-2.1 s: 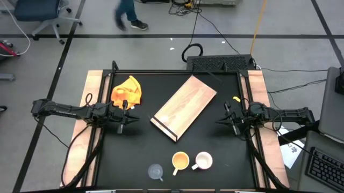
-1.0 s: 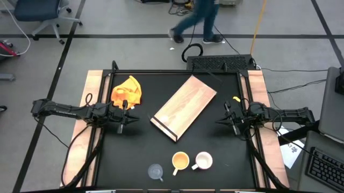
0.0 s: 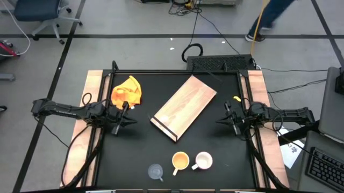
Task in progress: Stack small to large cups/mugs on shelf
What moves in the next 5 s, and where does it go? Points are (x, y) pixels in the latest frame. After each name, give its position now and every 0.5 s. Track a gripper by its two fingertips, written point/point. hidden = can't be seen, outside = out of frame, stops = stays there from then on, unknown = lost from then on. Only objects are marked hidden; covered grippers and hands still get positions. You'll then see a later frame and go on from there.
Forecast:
left gripper: (137, 121)/(137, 123) (138, 124)/(138, 125) (139, 127)/(139, 128) (141, 131)/(140, 133) (143, 139)/(142, 140) (145, 146)/(145, 148) (151, 152)/(150, 153) (155, 158)/(154, 159) (160, 164)/(159, 165) (161, 158)/(160, 159) (160, 161)/(159, 162)

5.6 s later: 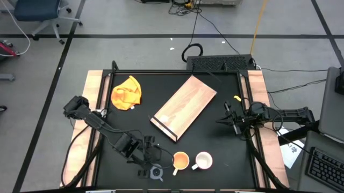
left gripper: (159, 164)/(158, 166) (157, 165)/(156, 168) (157, 164)/(155, 171) (157, 164)/(154, 172) (157, 166)/(155, 174) (157, 163)/(154, 172) (157, 160)/(155, 168) stops

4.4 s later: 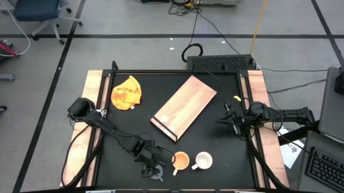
small clear glass cup: (155, 172) (155, 172) (154, 172) (154, 171) (154, 168) (154, 166) (154, 160) (154, 150) (153, 151) (155, 147) (157, 140)
left gripper: (156, 162)/(154, 170) (155, 164)/(154, 169) (154, 165)/(153, 168) (154, 165)/(154, 167) (154, 162)/(154, 164) (154, 161)/(153, 162) (154, 155)/(153, 156) (154, 145)/(153, 146) (153, 146)/(152, 148) (155, 142)/(154, 143) (156, 133)/(156, 135)

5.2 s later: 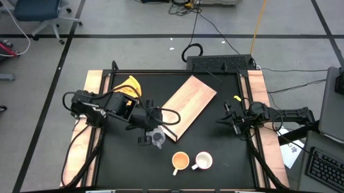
small clear glass cup: (157, 137) (159, 131) (164, 114) (167, 108) (173, 110) (175, 109) (177, 112) (177, 117) (177, 118) (177, 121) (176, 123)
left gripper: (156, 130)/(156, 132) (157, 124)/(157, 126) (161, 108)/(161, 109) (164, 101)/(165, 103) (171, 103)/(171, 105) (173, 103)/(174, 105) (175, 106)/(175, 107) (175, 111)/(175, 113) (175, 113)/(176, 114) (175, 115)/(176, 117) (174, 117)/(175, 118)

